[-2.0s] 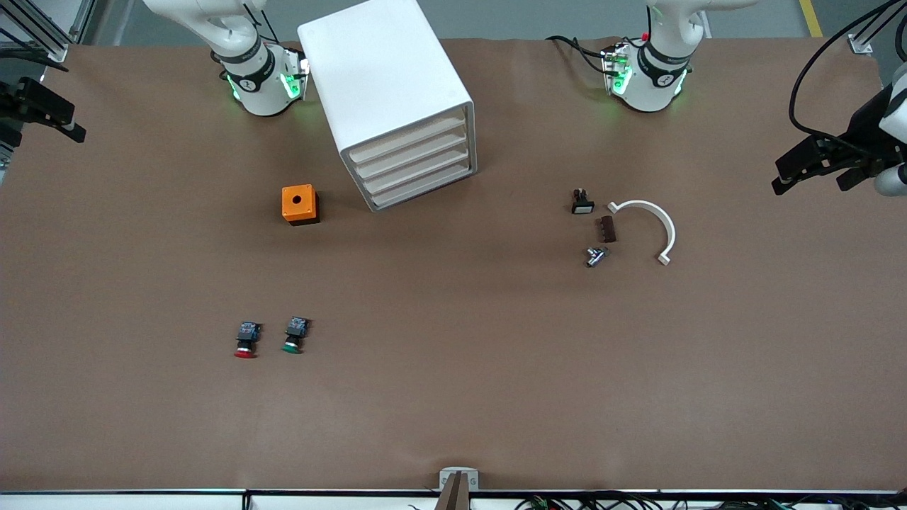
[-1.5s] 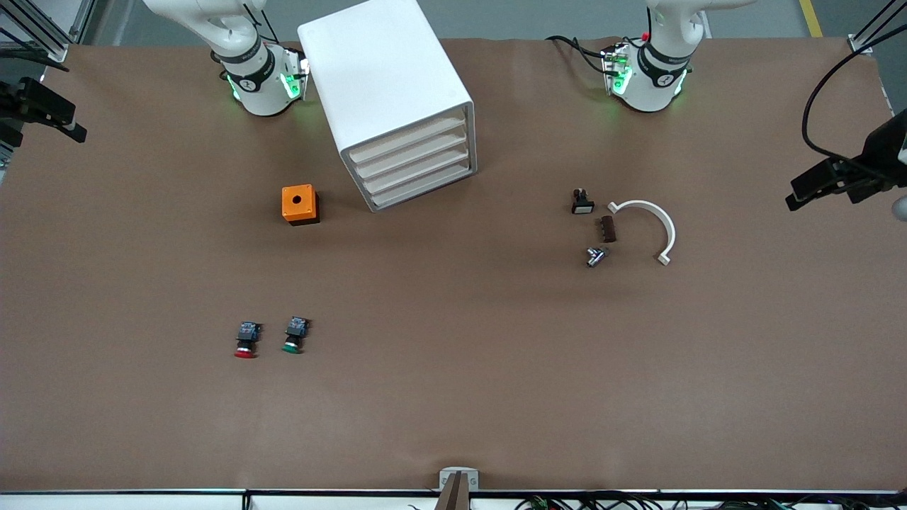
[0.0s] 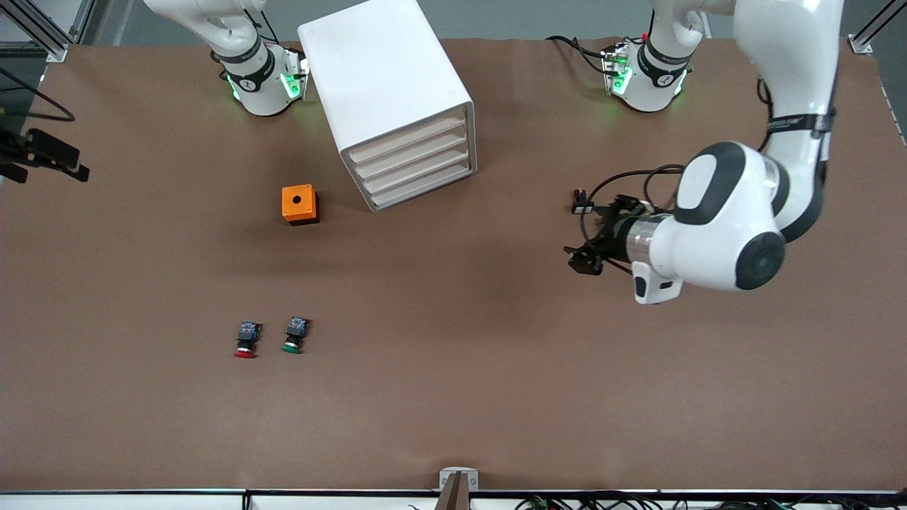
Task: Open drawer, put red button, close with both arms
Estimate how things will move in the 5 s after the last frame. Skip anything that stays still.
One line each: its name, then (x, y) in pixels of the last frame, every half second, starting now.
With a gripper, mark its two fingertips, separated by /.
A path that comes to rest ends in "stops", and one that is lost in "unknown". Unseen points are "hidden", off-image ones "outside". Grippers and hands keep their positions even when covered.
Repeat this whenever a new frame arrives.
red push button: (247, 340) (247, 340) (247, 340) (247, 340) (247, 340) (247, 340) (244, 337) (242, 318) (281, 273) (361, 226) (413, 204)
white drawer: (394, 116) (394, 116) (394, 116) (394, 116) (394, 116) (394, 116) (394, 118) (400, 128) (412, 152) (421, 172) (422, 174)
robot's left gripper: (569, 249)/(596, 213) (501, 237)/(510, 195) (478, 220)/(479, 187) (456, 185)/(455, 160) (442, 157)/(441, 139) (435, 141)/(434, 131) (433, 139)/(432, 136) (439, 150)/(438, 148) (454, 175)/(454, 173) (468, 196)/(467, 192) (468, 211)/(470, 189)
robot's right gripper: (28, 177)/(86, 176) (68, 238)/(121, 238) (148, 288)/(191, 294) (206, 321)/(245, 328) (221, 333)/(256, 341) (233, 334)/(262, 340) (243, 333)/(259, 337) (229, 311)/(244, 316) (288, 260)/(302, 271) (367, 212)/(379, 226) (423, 192)/(433, 206)

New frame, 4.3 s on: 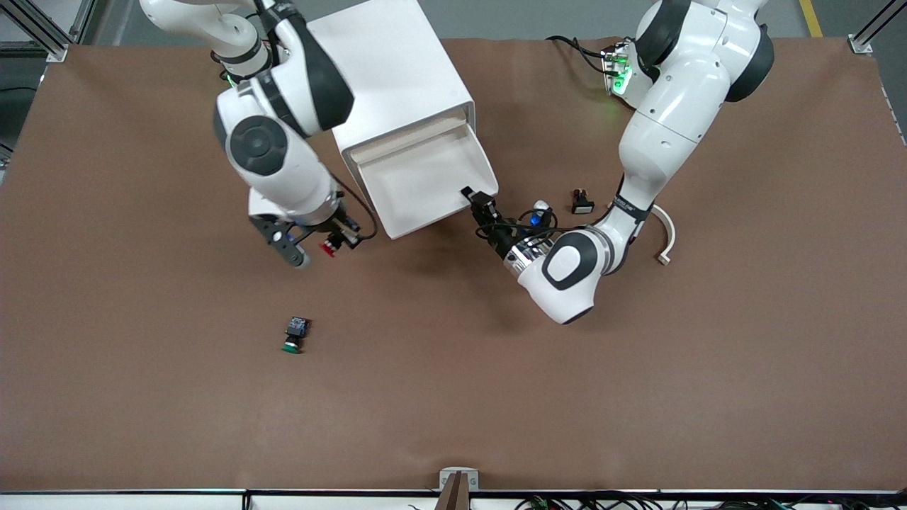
red push button: (336, 238) (400, 207) (432, 200) (441, 194) (442, 195) (442, 195) (442, 195) (442, 195) hidden hidden hidden
white drawer: (421, 170) (422, 174) (422, 174) (422, 174) (422, 174) (422, 174) (422, 174) (420, 170) (411, 153) (401, 133) (396, 121)
robot's left gripper: (464, 191)/(463, 189) (468, 205)/(468, 190) (463, 222)/(474, 192) (467, 246)/(489, 211) (474, 271)/(500, 239) (478, 301)/(508, 275) (468, 297)/(502, 276) (435, 259)/(471, 243) (412, 226)/(448, 212) (400, 200)/(433, 183) (393, 185)/(424, 166)
robot's right gripper: (340, 227)/(353, 240) (405, 197)/(416, 211) (436, 192)/(445, 206) (444, 185)/(452, 199) (441, 180)/(454, 205) (394, 188)/(423, 218) (265, 209)/(308, 229) (150, 202)/(200, 205) (66, 191)/(121, 185) (39, 179)/(97, 175) (30, 183)/(90, 178)

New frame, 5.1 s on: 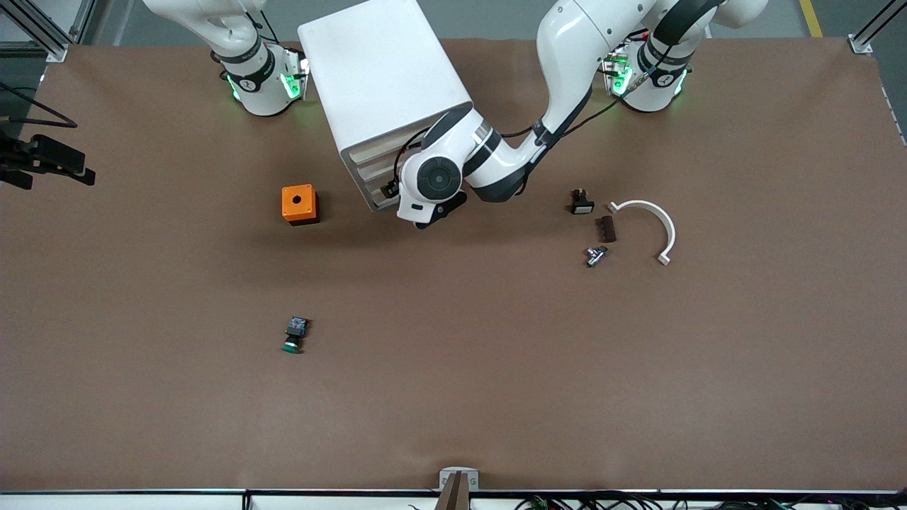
robot's left gripper: (393, 184)/(423, 164) (393, 183)/(423, 162) (394, 184)/(423, 161) (408, 204)/(438, 181) (479, 248)/(512, 220) (582, 234)/(625, 210) (654, 245)/(700, 225) (711, 229)/(763, 218) (760, 188)/(816, 183) (774, 171)/(829, 166) (800, 185)/(861, 182)
robot's right gripper: (33, 183)/(91, 179) (24, 166)/(82, 164) (18, 155)/(76, 154) (17, 153)/(75, 152) (16, 148)/(75, 148) (15, 146)/(75, 145) (15, 143)/(75, 143) stops

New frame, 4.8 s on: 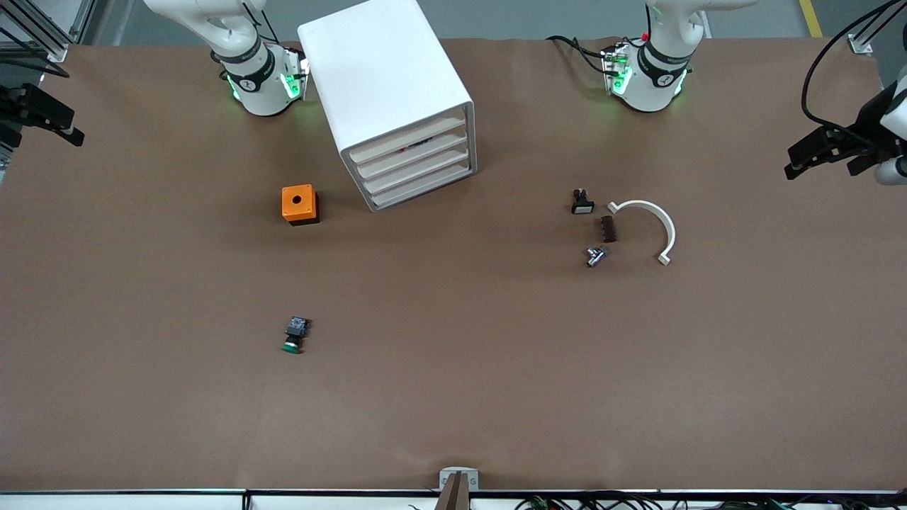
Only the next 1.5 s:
robot's left gripper: (788, 175)/(846, 171) (804, 198)/(866, 196) (787, 197)/(850, 197) (788, 197)/(850, 196)

